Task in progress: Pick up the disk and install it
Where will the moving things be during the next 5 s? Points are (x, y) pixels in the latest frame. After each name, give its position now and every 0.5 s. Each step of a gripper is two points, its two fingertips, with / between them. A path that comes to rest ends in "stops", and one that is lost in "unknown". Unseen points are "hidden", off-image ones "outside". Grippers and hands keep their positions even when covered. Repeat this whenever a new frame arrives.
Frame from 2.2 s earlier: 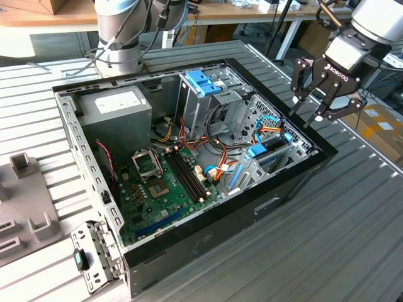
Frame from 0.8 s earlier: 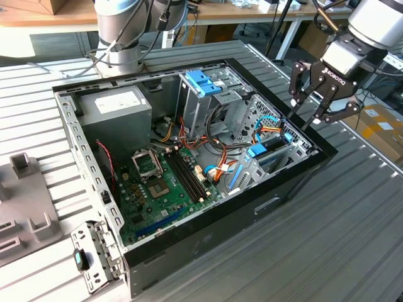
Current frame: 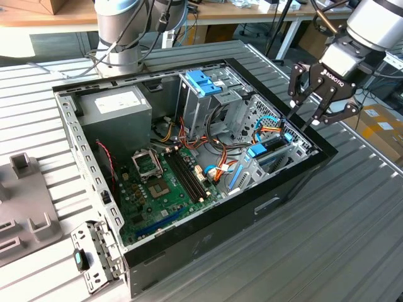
gripper: (292, 117)/(304, 127) (290, 118)/(303, 129) (290, 119)/(303, 129) (289, 120)/(302, 131) (288, 121)/(301, 131) (288, 122)/(301, 132) (287, 123)/(300, 133) (287, 123)/(299, 134) (286, 124)/(299, 135) stops

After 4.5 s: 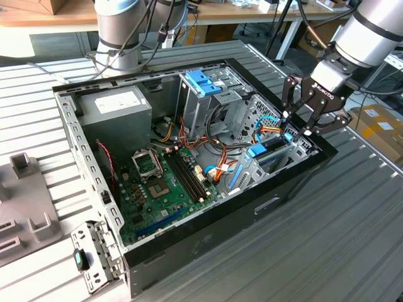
gripper: (286, 125)/(298, 136) (285, 126)/(297, 137) (285, 126)/(297, 137) (287, 123)/(299, 134) (286, 121)/(299, 131) (284, 122)/(297, 132) (282, 124)/(295, 134) (281, 125)/(294, 135) (281, 125)/(294, 135) (283, 128)/(283, 128) (280, 127)/(282, 128)

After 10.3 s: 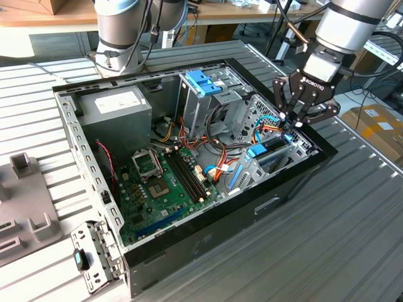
gripper: (284, 128)/(291, 131) (284, 129)/(290, 132) (284, 129)/(290, 132) (285, 129)/(290, 132) (286, 129)/(289, 131) (286, 130)/(289, 131) (284, 130)/(287, 132) (281, 131)/(284, 133) (282, 130)/(285, 131) (281, 129)/(284, 130) (277, 130)/(280, 131)

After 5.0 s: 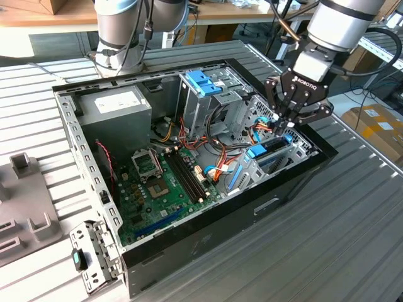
gripper: (277, 130)/(280, 131) (277, 131)/(280, 132) (280, 134)/(283, 136) (280, 134)/(283, 136) (279, 135)/(282, 136) (276, 136)/(279, 137) (273, 137)/(276, 138) stops

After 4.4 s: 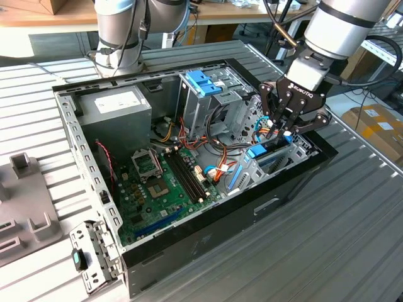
gripper: (272, 136)/(278, 140) (272, 136)/(278, 140) (275, 135)/(281, 139) (276, 133)/(283, 137) (274, 130)/(280, 134) (271, 128)/(278, 131) (274, 129)/(280, 132) (279, 131)/(285, 134) (279, 129)/(286, 132) stops

